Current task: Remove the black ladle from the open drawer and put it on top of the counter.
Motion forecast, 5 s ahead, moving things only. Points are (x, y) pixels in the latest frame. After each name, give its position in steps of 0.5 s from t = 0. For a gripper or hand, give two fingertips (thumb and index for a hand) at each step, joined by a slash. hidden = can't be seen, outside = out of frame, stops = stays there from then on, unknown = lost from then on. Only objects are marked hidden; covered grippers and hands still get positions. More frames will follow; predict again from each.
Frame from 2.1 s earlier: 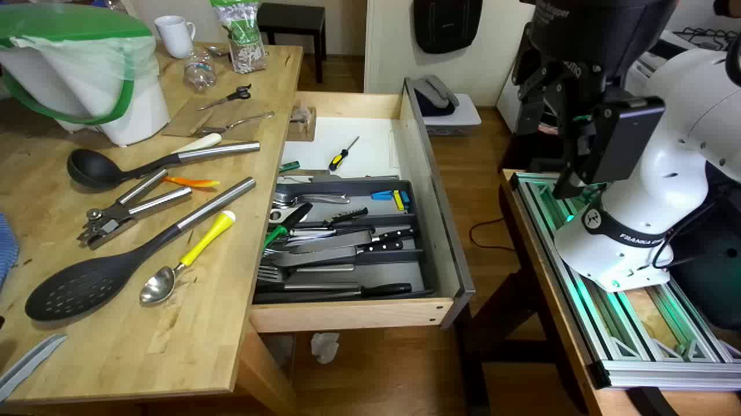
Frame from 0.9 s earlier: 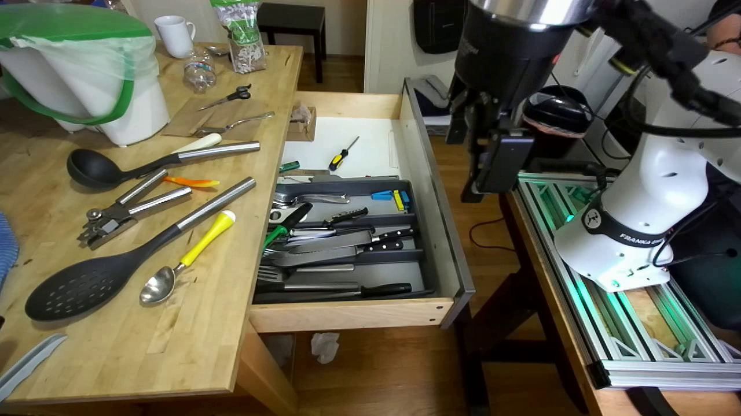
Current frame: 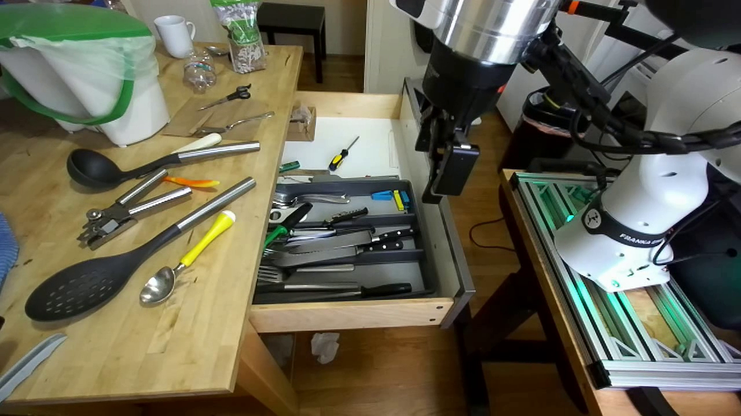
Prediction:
gripper: (421, 150)/(429, 198) (403, 148)/(408, 195) (371, 162)/(372, 204) (364, 204)/(366, 242) (360, 217)/(363, 257) (359, 211)/(360, 247) (344, 205)/(345, 239) (328, 222)/(331, 255) (334, 242)/(336, 269) (319, 257)/(321, 277) (308, 276)/(309, 289)

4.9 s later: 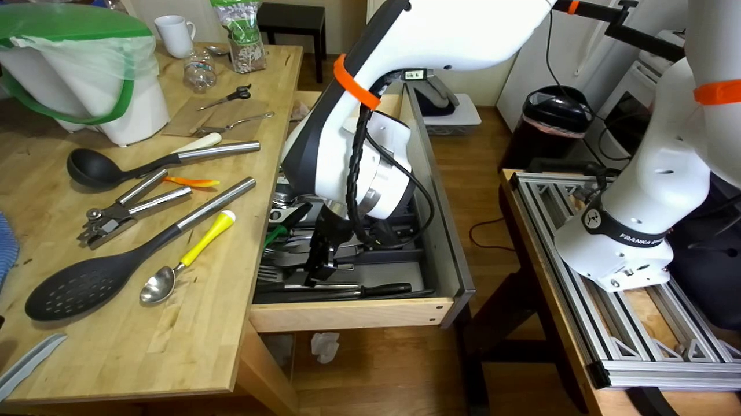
gripper: (308, 271)/(310, 286) (309, 282)/(310, 293) (310, 283)/(311, 290) (310, 283)/(311, 289) (334, 281)/(334, 281) (339, 266)/(339, 270) (318, 243)/(319, 265) (308, 255)/(309, 275) (306, 273)/(307, 286) (309, 283)/(309, 292) (309, 284)/(311, 297)

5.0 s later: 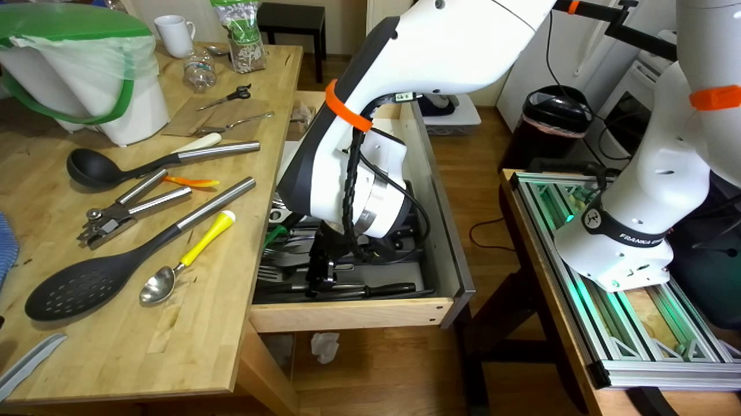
black solid ladle with steel handle: (285, 290) (285, 290) (287, 289) (305, 270) (325, 241) (328, 222) (338, 232) (352, 227) (357, 187) (320, 168) (249, 140)
human hand: outside outside outside outside (700, 23)/(687, 32) (705, 26)/(694, 31) (700, 27)/(684, 34) outside outside (712, 12)/(698, 7) (716, 20)/(699, 6)
gripper: (309, 284)/(311, 297) (318, 288)/(319, 301) (321, 290)/(322, 298) (347, 278)/(348, 287) (370, 252)/(369, 260) (366, 233)/(362, 239) (369, 248)/(362, 251) (380, 250)/(371, 250) (373, 209)/(363, 207) (351, 197)/(342, 200) (305, 166)/(300, 173)

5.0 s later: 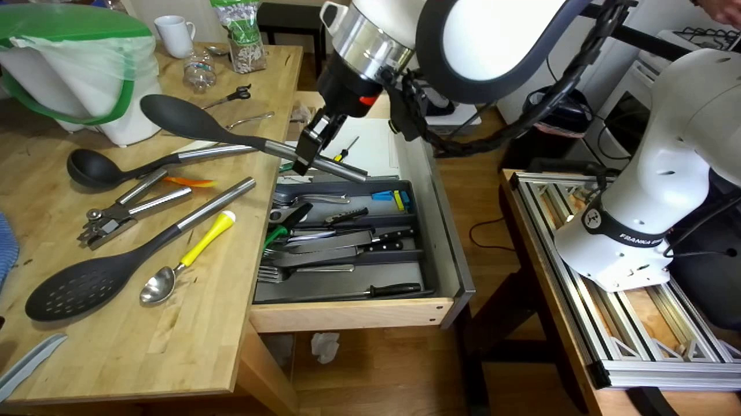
black solid ladle with steel handle: (249, 140) (162, 138) (144, 145) (145, 164) (154, 185) (156, 197) (157, 214) (152, 225) (144, 236) (140, 241) (139, 241)
human hand: (716, 20)/(699, 6) (715, 34)/(697, 39) (711, 30)/(698, 39) (704, 43)/(689, 47) outside outside outside outside outside outside outside
gripper: (305, 166)/(300, 173) (246, 150)/(243, 159) (244, 160)/(242, 169) (241, 159)/(243, 169) (243, 163)/(248, 173) (235, 158)/(243, 168) (219, 174)/(228, 183) (218, 181)/(226, 190) (208, 191)/(217, 201) stops

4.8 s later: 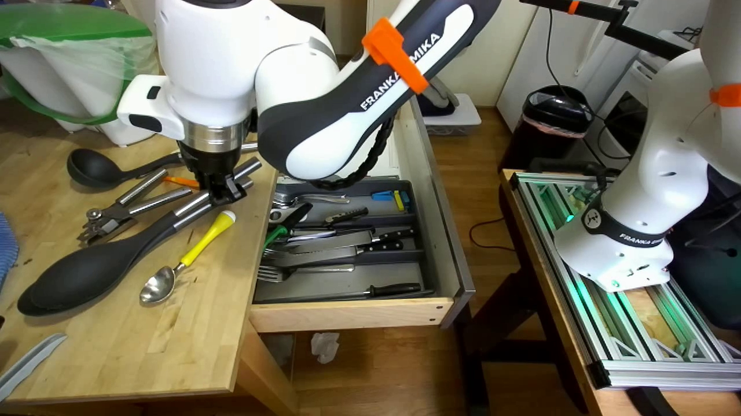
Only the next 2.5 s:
black solid ladle with steel handle: (139, 240) (140, 243) (141, 245) (144, 249) (149, 257) (154, 263)
gripper: (207, 192)/(215, 202) (206, 198)/(214, 207) (205, 201)/(213, 210) (197, 189)/(218, 212) (173, 161)/(210, 199) (190, 135)/(231, 176)

